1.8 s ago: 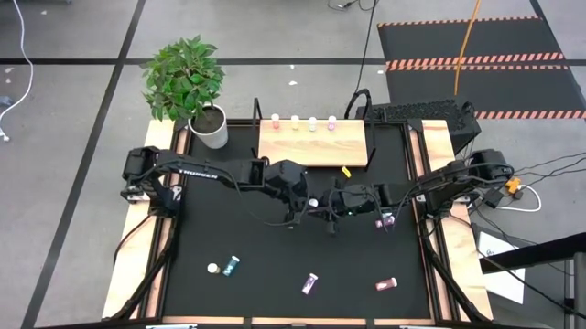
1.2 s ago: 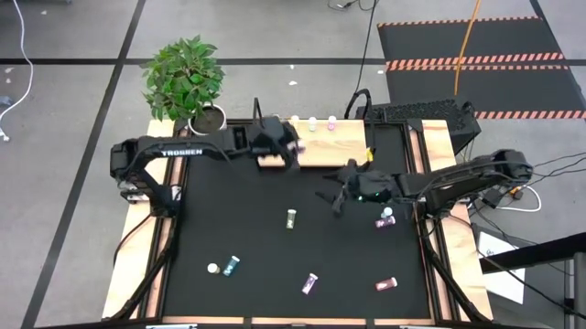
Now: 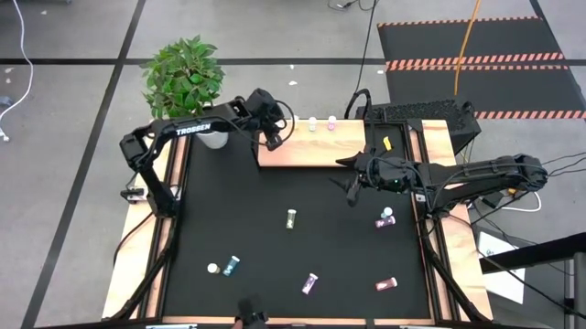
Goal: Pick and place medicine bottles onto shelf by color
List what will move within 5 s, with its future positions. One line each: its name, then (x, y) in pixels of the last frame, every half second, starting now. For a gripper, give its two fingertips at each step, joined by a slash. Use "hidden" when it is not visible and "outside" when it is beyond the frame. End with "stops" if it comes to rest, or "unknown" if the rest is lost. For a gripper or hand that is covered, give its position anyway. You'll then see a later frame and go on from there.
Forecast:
red bottle with white cap: (280, 127) (281, 126) (282, 130) (284, 136) stops
left gripper: (279, 132)/(283, 123) (279, 131)/(284, 123) (281, 134)/(285, 127) (283, 140)/(287, 134) (283, 141)/(287, 136) (283, 142)/(287, 136) (283, 142)/(287, 136) (282, 142)/(287, 135) (280, 142)/(286, 132) (271, 148)/(277, 135) (250, 162)/(254, 144)
right gripper: (329, 178)/(335, 161) (329, 178)/(335, 161) (330, 178)/(335, 160) (330, 177)/(335, 158) (330, 176)/(335, 158) (330, 176)/(335, 158) (330, 176)/(335, 158) (329, 175)/(334, 158) (326, 173)/(331, 156) (314, 164)/(318, 147) (286, 145)/(289, 127)

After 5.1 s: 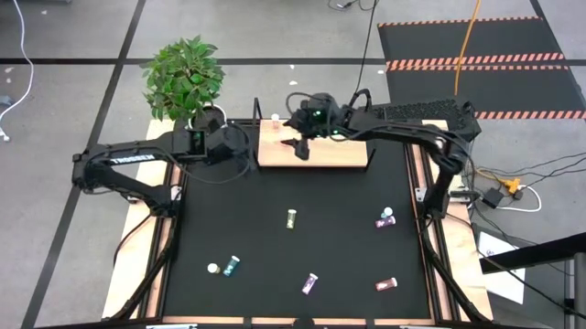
left gripper: (245, 164)/(249, 146) (229, 165)/(228, 146) (229, 163)/(228, 145) (229, 161)/(228, 143) (229, 160)/(228, 142) stops
right gripper: (280, 142)/(283, 123) (282, 143)/(286, 127) (277, 136)/(281, 121) (273, 129)/(277, 115) (278, 139)/(281, 126) (280, 140)/(282, 129) (282, 141)/(284, 133) (278, 142)/(280, 133) (273, 139)/(275, 132) stops

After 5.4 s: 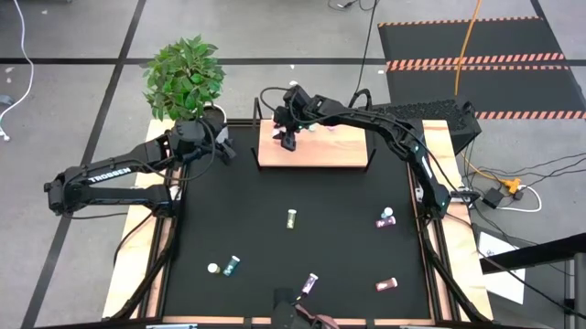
yellow bottle with white cap: (291, 218) (291, 218) (291, 218) (291, 218) (291, 218) (291, 218) (291, 218) (291, 215) (297, 211) (310, 203) (316, 192)
left gripper: (228, 156)/(227, 138) (229, 156)/(228, 138) (240, 176)/(238, 161) (257, 194)/(262, 185) (274, 212)/(290, 210) (282, 219)/(300, 220) (283, 217)/(299, 220) (286, 214)/(296, 216) (292, 210)/(301, 213) (306, 202)/(314, 206) (312, 190)/(320, 196)
right gripper: (272, 138)/(275, 128) (277, 126)/(280, 111) (290, 132)/(295, 118) (313, 164)/(318, 152) (338, 202)/(342, 193) (348, 219)/(352, 210) (349, 221)/(353, 212) (349, 222)/(350, 213) (351, 214)/(349, 207) (344, 206)/(342, 198) (335, 198)/(334, 190)

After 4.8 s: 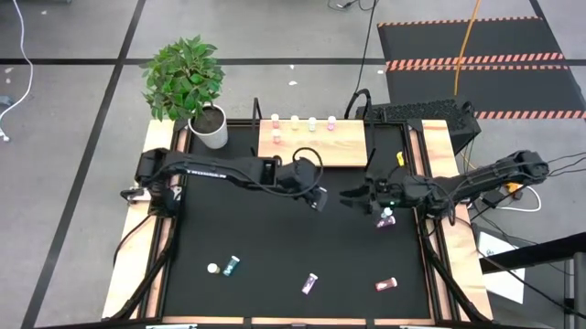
yellow bottle with white cap: (318, 198) (313, 183) (311, 176) (314, 173) (316, 171) (317, 173) (315, 184) (316, 184) (317, 184) (317, 184) (314, 171)
left gripper: (314, 196)/(322, 202) (309, 181)/(316, 187) (307, 176)/(311, 171) (310, 174)/(313, 166) (309, 176)/(315, 160) (309, 178)/(316, 160) (306, 185)/(310, 165) (308, 192)/(312, 172) (310, 193)/(314, 176) (312, 190)/(315, 180) (310, 176)/(313, 168)
right gripper: (340, 201)/(339, 193) (327, 195)/(326, 185) (316, 187)/(315, 173) (312, 181)/(313, 166) (311, 178)/(313, 167) (310, 178)/(313, 169) (310, 192)/(311, 184) (311, 191)/(312, 184) (311, 191)/(312, 183) (311, 190)/(312, 183) (317, 187)/(317, 175)

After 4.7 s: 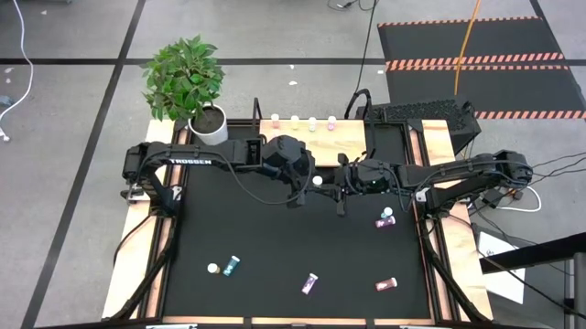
yellow bottle with white cap: (317, 184) (311, 162) (306, 141) (302, 138) (298, 135) stops
left gripper: (313, 189)/(316, 181) (309, 168)/(311, 159) (304, 146)/(307, 138) (300, 143)/(304, 135) (296, 139)/(301, 132) (295, 137)/(300, 130) (296, 137)/(300, 130) (295, 139)/(299, 131) (293, 142)/(300, 133) (286, 147)/(295, 135) (268, 171)/(275, 156)
right gripper: (311, 190)/(312, 183) (320, 184)/(321, 170) (330, 178)/(330, 158) (330, 175)/(331, 155) (330, 172)/(333, 153) (330, 171)/(333, 152) (330, 171)/(332, 152) (329, 171)/(332, 152) (327, 170)/(332, 152) (324, 175)/(331, 158) (322, 196)/(327, 180)

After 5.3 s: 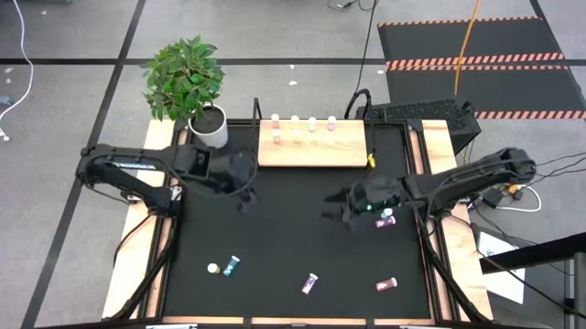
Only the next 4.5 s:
left gripper: (254, 201)/(257, 184) (247, 227)/(256, 212) (249, 240)/(259, 226) (309, 235)/(311, 217) (354, 223)/(353, 204) (361, 209)/(360, 190) (357, 194)/(356, 176) (357, 193)/(357, 175) stops
right gripper: (320, 215)/(324, 199) (321, 243)/(327, 231) (299, 255)/(305, 237) (344, 265)/(348, 247) (381, 242)/(382, 222) (390, 230)/(391, 211) (388, 225)/(386, 207) (385, 223)/(384, 207) (384, 220)/(381, 208) (377, 220)/(373, 211)

